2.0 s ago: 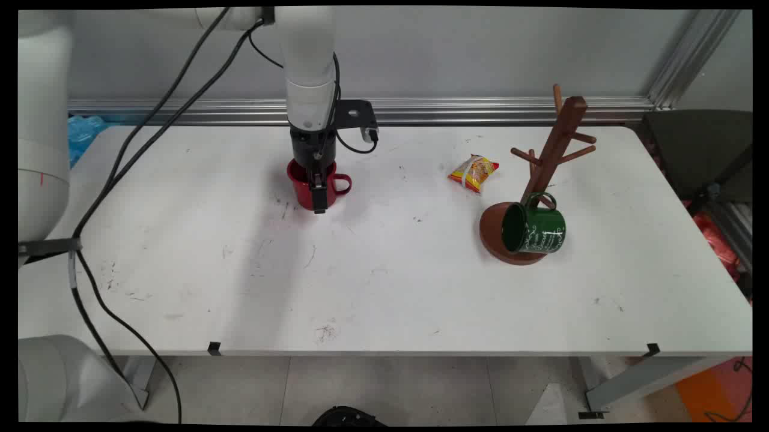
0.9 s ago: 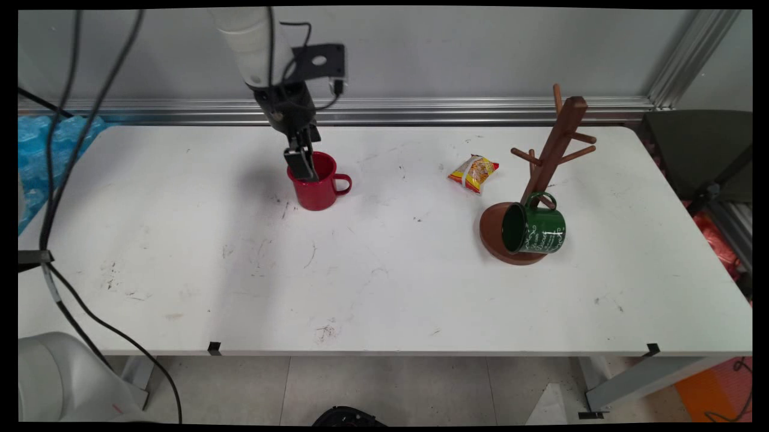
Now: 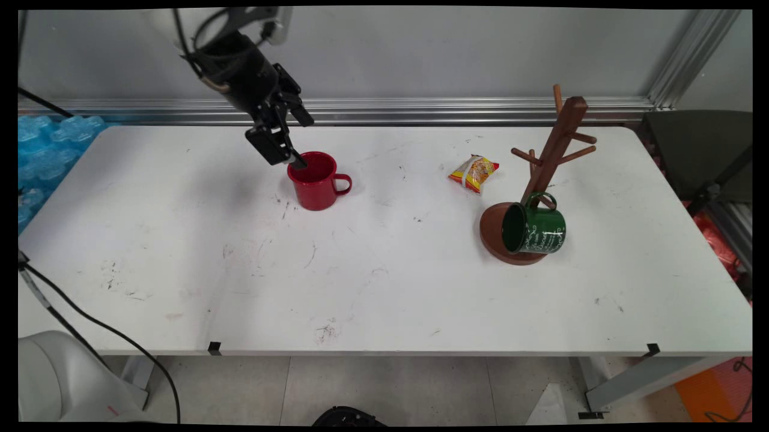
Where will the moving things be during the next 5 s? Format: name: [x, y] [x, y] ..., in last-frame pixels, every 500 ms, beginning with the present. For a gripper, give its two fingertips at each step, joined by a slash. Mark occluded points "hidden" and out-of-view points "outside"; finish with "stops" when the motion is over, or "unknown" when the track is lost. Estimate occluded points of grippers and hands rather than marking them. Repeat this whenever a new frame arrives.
robot gripper: [302, 166]/[309, 122] [329, 162]/[335, 118] [400, 167]/[396, 125] [465, 186]/[450, 147] [495, 207]/[474, 171] [508, 222]/[486, 186] [522, 231]/[499, 197] [533, 236]/[510, 205] [544, 239]/[520, 209] [552, 242]/[527, 213] [556, 244]/[531, 215]

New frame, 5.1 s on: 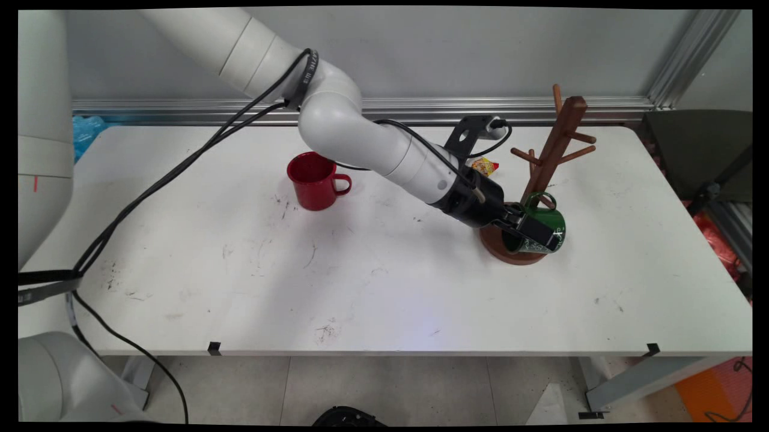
green mug: [533, 227] [533, 227] [542, 228] [544, 230] [544, 233] [542, 238] [529, 238] [498, 228] [461, 212] [430, 201] [404, 196]
robot gripper: [558, 245]/[532, 216] [551, 244]/[533, 224] [541, 241]/[537, 236] [542, 242]/[538, 238] [541, 246]/[538, 241] [538, 254]/[534, 248] [524, 256]/[521, 250] [491, 248]/[489, 242] [451, 232]/[450, 226] [418, 221]/[418, 215] [391, 216]/[392, 210]

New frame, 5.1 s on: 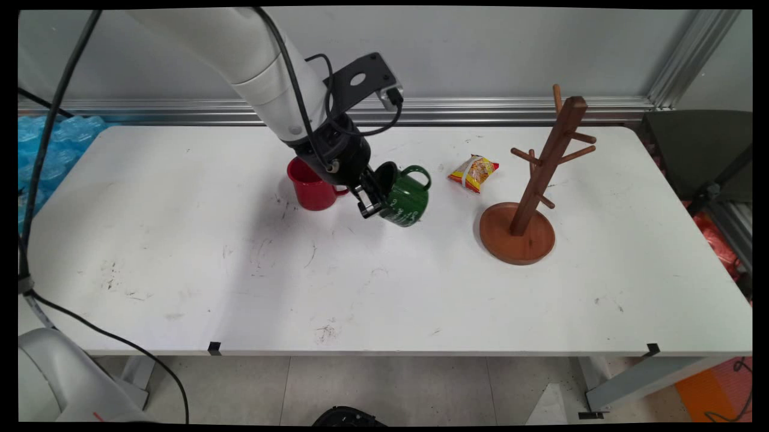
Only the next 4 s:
green mug: [400, 196] [371, 198] [343, 203] [327, 211] [319, 217] [313, 222] [308, 225] [303, 228] [298, 230]
robot gripper: [387, 215]/[388, 209] [359, 216]/[360, 210] [334, 223]/[335, 217] [319, 232]/[320, 226] [312, 238]/[314, 232] [308, 243]/[309, 237] [305, 246]/[306, 240] [302, 248]/[302, 242] [299, 250]/[299, 244]

